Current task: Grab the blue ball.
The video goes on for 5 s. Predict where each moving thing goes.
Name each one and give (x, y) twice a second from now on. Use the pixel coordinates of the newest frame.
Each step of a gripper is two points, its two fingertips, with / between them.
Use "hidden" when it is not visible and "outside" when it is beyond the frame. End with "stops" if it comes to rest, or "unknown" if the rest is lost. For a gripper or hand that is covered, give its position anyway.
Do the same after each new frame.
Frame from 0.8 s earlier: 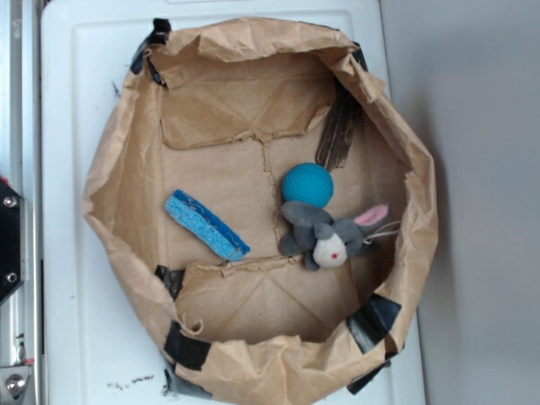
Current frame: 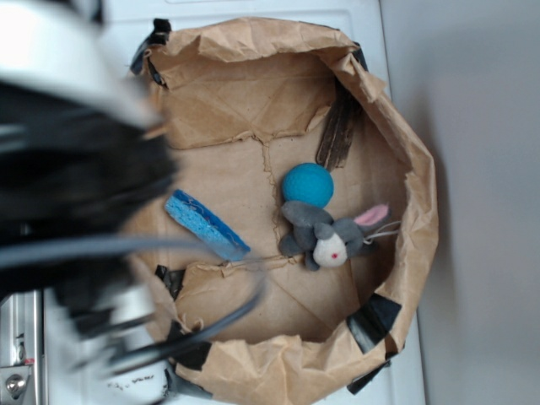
blue ball: (308, 186) (308, 186) (308, 186) (308, 186) hidden (308, 186) (308, 186) (305, 186) (295, 181) (291, 178) (290, 178)
gray plush bunny: (329, 235) (329, 235) (329, 235) (329, 235) (329, 235) (329, 235) (329, 235) (327, 235) (325, 234) (332, 249) (318, 279)
black robot gripper: outside outside outside (196, 187)/(251, 235) (267, 178)/(314, 219) (302, 152)/(352, 177) (303, 146)/(354, 169) (288, 154)/(338, 182) (274, 158)/(324, 191) (258, 166)/(307, 201) (255, 160)/(304, 195)

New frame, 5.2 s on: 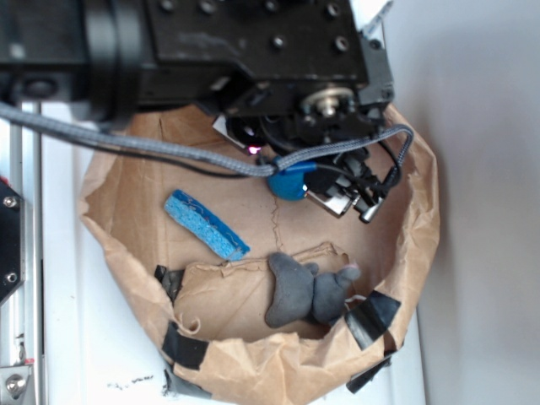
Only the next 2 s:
black robot gripper: (256, 156)/(305, 190) (264, 170)/(311, 206) (258, 187)/(303, 221) (254, 196)/(299, 230) (253, 199)/(297, 233)

